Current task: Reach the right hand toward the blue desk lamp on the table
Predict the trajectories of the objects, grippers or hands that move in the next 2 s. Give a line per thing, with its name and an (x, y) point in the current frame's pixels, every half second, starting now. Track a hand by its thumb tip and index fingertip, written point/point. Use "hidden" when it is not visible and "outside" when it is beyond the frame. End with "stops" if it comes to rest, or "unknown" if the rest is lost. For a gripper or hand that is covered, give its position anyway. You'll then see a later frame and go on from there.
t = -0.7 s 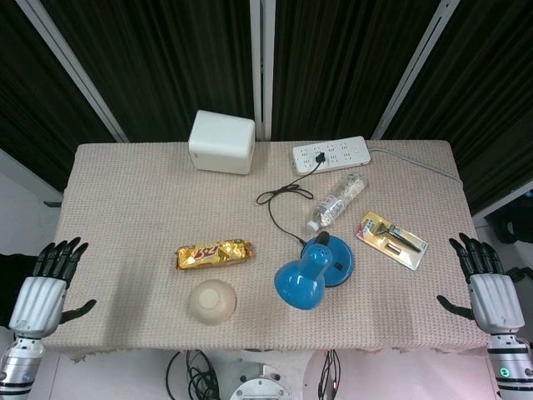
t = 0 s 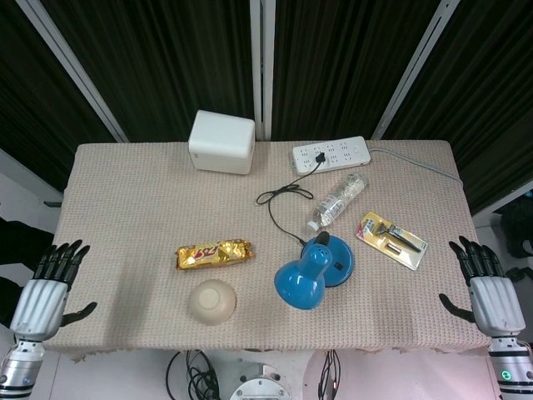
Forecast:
right robot hand: (441, 295)/(450, 242) (433, 286)/(416, 252) (390, 289)/(365, 263) (364, 284)/(340, 264) (363, 286)/(336, 265)

